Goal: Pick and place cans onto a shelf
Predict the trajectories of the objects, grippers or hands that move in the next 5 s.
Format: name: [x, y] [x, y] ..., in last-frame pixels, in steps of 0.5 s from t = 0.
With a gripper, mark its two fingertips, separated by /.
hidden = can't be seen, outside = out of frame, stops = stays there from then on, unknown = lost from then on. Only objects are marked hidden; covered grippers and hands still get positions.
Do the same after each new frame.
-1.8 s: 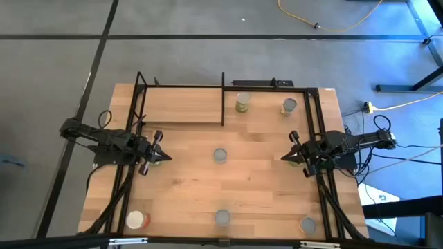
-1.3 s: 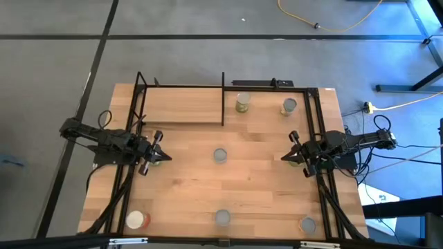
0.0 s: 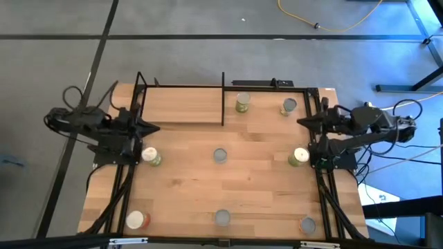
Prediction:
robot's left gripper: [160, 128]/[160, 128] [158, 116]/[158, 116] [156, 118]/[156, 118] [159, 125]/[159, 125] stops
robot's right gripper: [296, 122]/[296, 121] [302, 115]/[303, 114] [307, 122]/[308, 121] [297, 126]/[297, 126] [266, 114]/[266, 113] [242, 97]/[243, 96] [241, 98]/[242, 97] [243, 102]/[244, 100] [243, 104]/[245, 102] [242, 107]/[243, 105] [241, 103]/[242, 101]

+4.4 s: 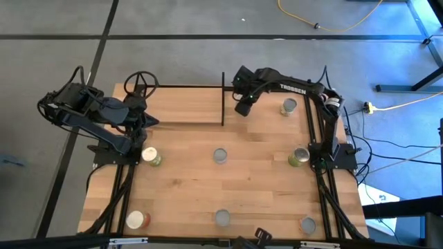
green can with silver lid: hidden hidden hidden hidden hidden hidden [247, 100] [247, 94] [242, 84] [211, 87] [199, 97]
robot's right gripper: [242, 106]/[244, 104] [242, 105]/[243, 103] [241, 102]/[243, 100] [242, 101]/[243, 99] [242, 103]/[243, 101] [243, 100]/[243, 100] [247, 98]/[247, 98] [248, 89]/[248, 89] [244, 84]/[244, 84] [215, 90]/[215, 90] [202, 99]/[202, 99]

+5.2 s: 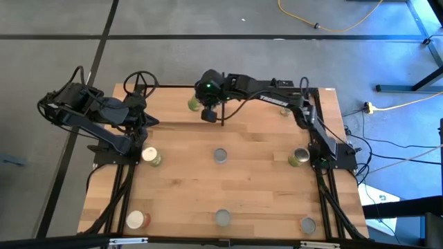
green can with silver lid: [197, 102] [200, 107] [203, 107] [205, 108] [205, 108] [205, 108] [205, 108] hidden hidden [205, 108] [203, 107]
robot's left gripper: [159, 123]/[159, 123] [159, 123]/[159, 123] [159, 123]/[159, 123] [159, 123]/[159, 123] [166, 120]/[166, 120] [175, 107]/[175, 107] [195, 107]/[195, 107] [206, 120]/[206, 122] [211, 115]/[211, 117] [212, 106]/[212, 108] [213, 108]/[213, 110]
robot's right gripper: [200, 102]/[200, 102] [202, 108]/[202, 108] [203, 110]/[203, 109] [202, 108]/[203, 107] [209, 83]/[209, 82] [234, 67]/[234, 67] [265, 56]/[265, 56] [268, 60]/[268, 60] stops

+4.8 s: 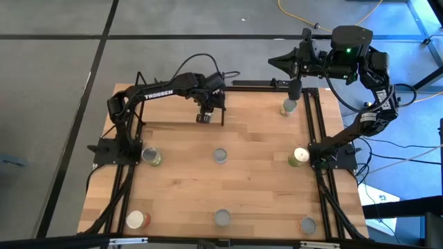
green can with silver lid: [205, 108] [201, 106] [190, 103] [179, 101] [172, 100] [170, 99] [170, 99] [168, 98] [164, 93] stops
robot's left gripper: [214, 108]/[214, 109] [210, 104]/[209, 105] [199, 99]/[199, 100] [187, 98]/[187, 99] [178, 93]/[178, 94] [185, 103]/[185, 105] [174, 106]/[175, 108] [173, 101]/[173, 102] [167, 96]/[168, 97] [166, 96]/[167, 97] [176, 86]/[176, 88]

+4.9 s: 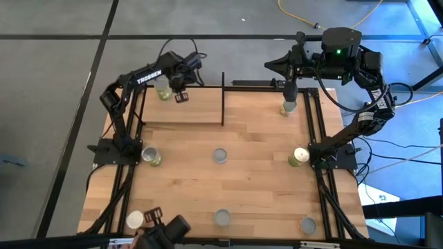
green can with silver lid: [163, 90] [163, 90] [160, 90] [156, 90] [154, 90] hidden hidden hidden [154, 89] stops
robot's left gripper: [178, 88]/[178, 89] [170, 84]/[171, 85] [166, 84]/[166, 85] [161, 83]/[161, 84] [163, 82]/[163, 83] [174, 100]/[174, 101] [169, 131]/[170, 131] [165, 143]/[166, 144] [152, 155]/[153, 155] [152, 158]/[153, 159] [154, 160]/[155, 160]
robot's right gripper: [264, 65]/[264, 65] [264, 65]/[264, 65] [264, 65]/[264, 65] [264, 65]/[264, 65] [264, 65]/[265, 65] [274, 85]/[275, 85] [277, 88]/[277, 88] stops

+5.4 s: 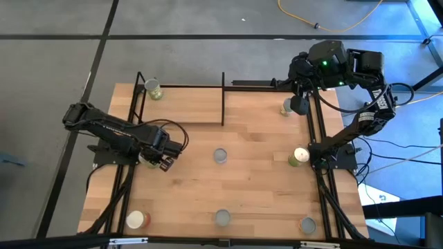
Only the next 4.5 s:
green can with silver lid: [149, 158] [150, 154] [152, 147] hidden [155, 103] [155, 103] [154, 102] [154, 102] [154, 102] [148, 108]
robot's left gripper: [151, 161]/[152, 161] [153, 160]/[153, 160] [166, 135]/[166, 135] [162, 110]/[162, 110] [159, 102]/[159, 102] [158, 102]/[158, 102] [158, 101]/[158, 101] [157, 101]/[157, 101] [157, 101]/[157, 101] [150, 109]/[150, 109]

